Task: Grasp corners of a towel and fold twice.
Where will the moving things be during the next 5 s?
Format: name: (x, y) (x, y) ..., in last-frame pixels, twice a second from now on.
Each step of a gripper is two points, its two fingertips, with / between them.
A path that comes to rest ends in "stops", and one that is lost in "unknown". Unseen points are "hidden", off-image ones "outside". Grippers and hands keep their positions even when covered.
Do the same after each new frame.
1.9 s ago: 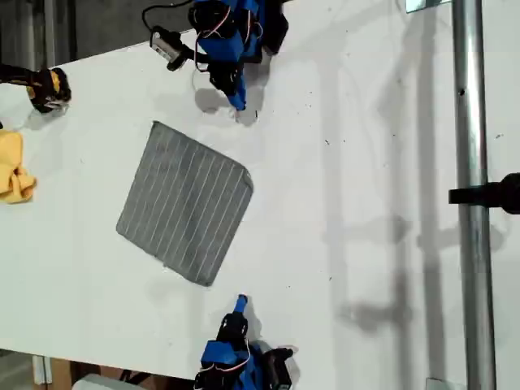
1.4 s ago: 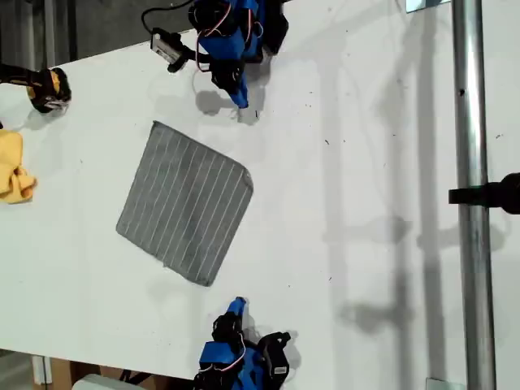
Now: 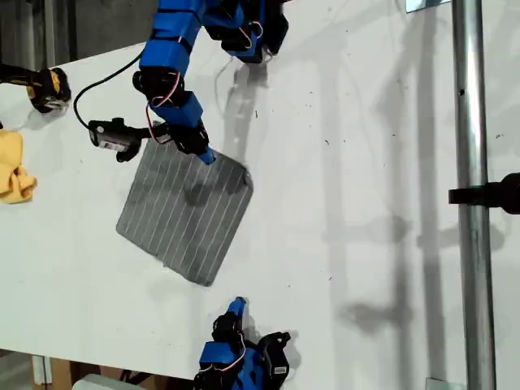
robot's left gripper: (241, 295)/(241, 295) (241, 295)/(241, 295) (241, 295)/(241, 295) (241, 295)/(241, 295) (241, 295)/(241, 295) (241, 295)/(241, 295) (241, 295)/(241, 295) (241, 295)/(241, 295) (237, 294)/(237, 294) (224, 292)/(224, 292) (207, 282)/(207, 282)
robot's right gripper: (205, 156)/(205, 156) (209, 166)/(209, 166) (216, 163)/(227, 183) (224, 164)/(233, 184) (231, 163)/(237, 183) (237, 162)/(242, 181) (239, 164)/(243, 181) (238, 165)/(238, 166) stops

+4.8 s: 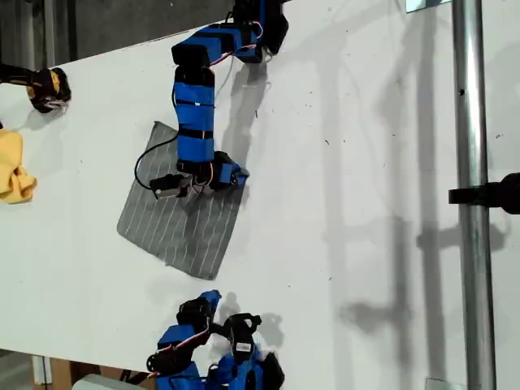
gray striped towel: (184, 202) (184, 202) (184, 202) (184, 202) (184, 202) (184, 202) (184, 201) (184, 201) (194, 203) stops
robot's left gripper: (214, 284)/(214, 284) (205, 281)/(205, 290) (200, 275)/(196, 295) (193, 277)/(188, 297) (202, 276)/(197, 294) (212, 276)/(208, 293) (210, 270)/(209, 275) (210, 270)/(210, 270) (211, 268)/(211, 269) (225, 284)/(225, 284) (187, 267)/(187, 268)
robot's right gripper: (238, 168)/(238, 168) (239, 166)/(239, 166) (239, 164)/(239, 165) (239, 164)/(239, 165) (240, 163)/(240, 163) (240, 163)/(240, 163) (240, 163)/(240, 163) (239, 164)/(239, 164) (243, 172)/(243, 172) (261, 173)/(261, 174) (216, 159)/(216, 159)

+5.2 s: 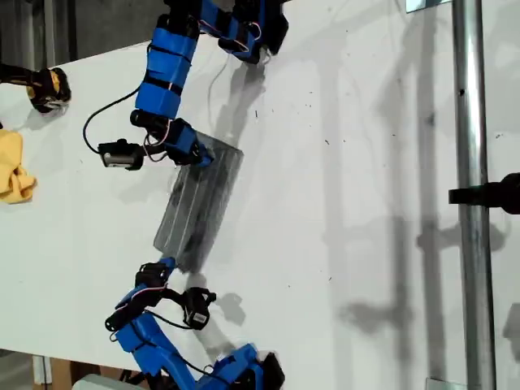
gray striped towel: (197, 200) (188, 196) (180, 192) (186, 194) stops
robot's left gripper: (175, 257)/(175, 258) (156, 244)/(155, 245) (149, 239)/(149, 240) (172, 245)/(172, 246) (180, 249)/(180, 250) (167, 263)/(166, 278) (148, 286)/(150, 301) (195, 298)/(196, 304) (223, 289)/(222, 292) (229, 286)/(229, 289) (229, 287)/(229, 290)
robot's right gripper: (203, 151)/(203, 151) (175, 142)/(175, 142) (167, 132)/(167, 132) (195, 140)/(195, 140) (209, 137)/(209, 137) (206, 123)/(209, 144) (183, 94)/(179, 122) (226, 88)/(219, 111) (236, 96)/(227, 121) (215, 108)/(205, 133) (213, 126)/(206, 150)

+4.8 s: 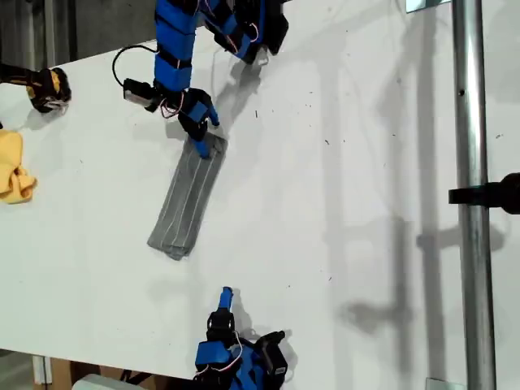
gray striped towel: (188, 193) (187, 196) (191, 189) (205, 165) (217, 150) (212, 165) (202, 184) (198, 192) (198, 195) (194, 197) (194, 197)
robot's right gripper: (214, 120)/(206, 145) (210, 136)/(205, 157) (206, 144)/(205, 145) (216, 108)/(216, 109) (232, 92)/(232, 93) (207, 130)/(207, 131) (189, 159)/(189, 160) (176, 171)/(176, 171) (184, 193)/(183, 194) (173, 208)/(167, 229) (157, 156)/(156, 158)

